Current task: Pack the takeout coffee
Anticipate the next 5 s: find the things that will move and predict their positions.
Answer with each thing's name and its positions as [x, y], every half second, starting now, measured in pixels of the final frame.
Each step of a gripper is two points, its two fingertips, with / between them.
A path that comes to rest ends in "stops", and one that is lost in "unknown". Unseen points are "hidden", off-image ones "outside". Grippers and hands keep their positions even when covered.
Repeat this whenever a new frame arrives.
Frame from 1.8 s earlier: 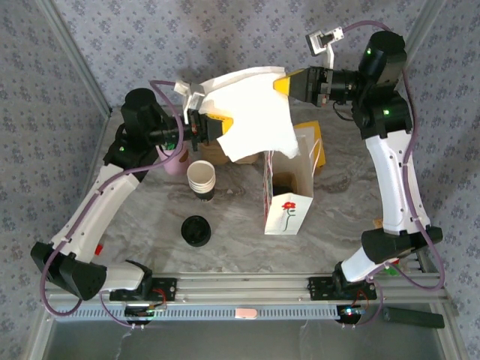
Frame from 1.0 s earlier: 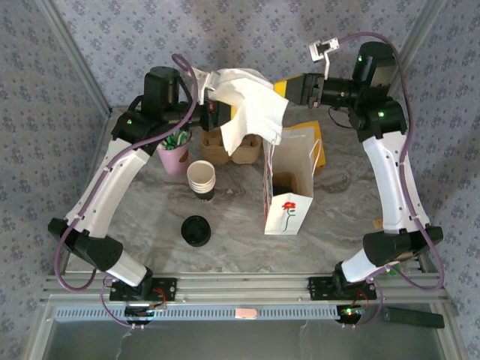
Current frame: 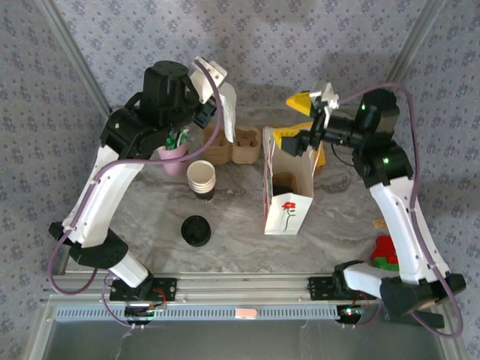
white paper napkin: [223, 106] [229, 103] [230, 108] [226, 119] [227, 129] [230, 140] [235, 139] [242, 130] [249, 119] [259, 104] [269, 89]
robot's left gripper: [210, 90]/[211, 90] [211, 88]/[211, 88] [222, 100]/[223, 100] [217, 109]/[217, 109] [223, 118]/[223, 119] [223, 113]/[223, 114] [222, 112]/[222, 113] [223, 112]/[223, 112] [171, 81]/[201, 118] [226, 93]/[250, 107] [246, 75]/[262, 90]
robot's right gripper: [275, 130]/[288, 102] [260, 138]/[275, 105] [258, 136]/[271, 103] [267, 122]/[268, 97] [251, 121]/[246, 96] [238, 137]/[226, 114] [237, 138]/[230, 124] [234, 132]/[234, 132] [262, 105]/[262, 104] [282, 69]/[282, 69] [291, 69]/[291, 69]

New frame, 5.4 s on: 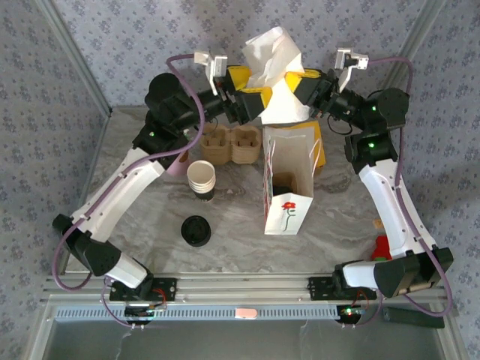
white paper napkin: [277, 77] [277, 77] [277, 77] [277, 81] [276, 101] [276, 104] [282, 115] [289, 128] [290, 135] [291, 139] [291, 144]
robot's left gripper: [255, 72]/[270, 88] [261, 72]/[270, 84] [267, 77]/[267, 77] [266, 80]/[266, 80] [268, 102]/[268, 102] [267, 106]/[267, 106] [247, 95]/[262, 108] [209, 89]/[231, 99] [207, 93]/[230, 103] [202, 97]/[225, 107] [200, 97]/[223, 107]
robot's right gripper: [289, 74]/[289, 74] [290, 73]/[290, 73] [292, 71]/[292, 71] [287, 86]/[290, 77] [285, 91]/[285, 78] [283, 85]/[283, 84] [305, 89]/[305, 88] [294, 113]/[295, 113] [303, 113]/[304, 113] [301, 112]/[302, 111] [295, 127]/[296, 127]

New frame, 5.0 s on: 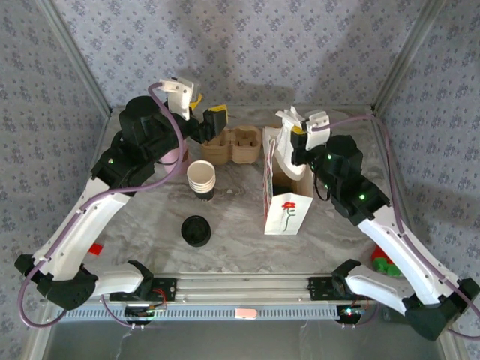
white paper napkin: [291, 144] [294, 150] [289, 154] [286, 158] [286, 157] [287, 155] [287, 155] [288, 155] [290, 156] [295, 161] [296, 164]
robot's right gripper: [295, 128]/[296, 127] [298, 135]/[299, 135] [290, 139]/[291, 139] [279, 148]/[280, 148] [283, 145]/[284, 145] [283, 142]/[284, 142] [285, 141]/[285, 141] [284, 140]/[285, 140] [283, 139]/[293, 132] [291, 137]/[292, 137] [293, 140]/[294, 140]

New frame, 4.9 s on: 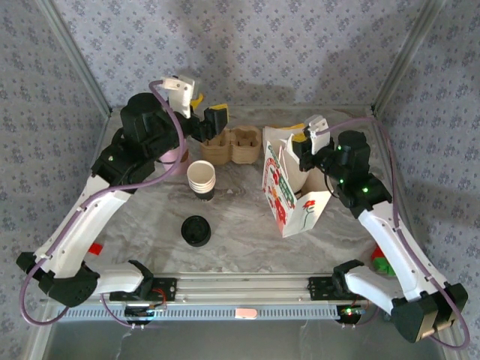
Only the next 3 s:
robot's left gripper: [201, 97]/[224, 106] [201, 97]/[223, 106] [200, 97]/[224, 106] [197, 97]/[221, 106] [140, 115]/[169, 112] [117, 181]/[144, 173] [126, 181]/[152, 175]
robot's right gripper: [294, 138]/[294, 137] [289, 145]/[298, 139] [294, 124]/[311, 113] [308, 129]/[324, 121] [362, 115]/[381, 122] [333, 172]/[359, 177] [321, 172]/[347, 174]

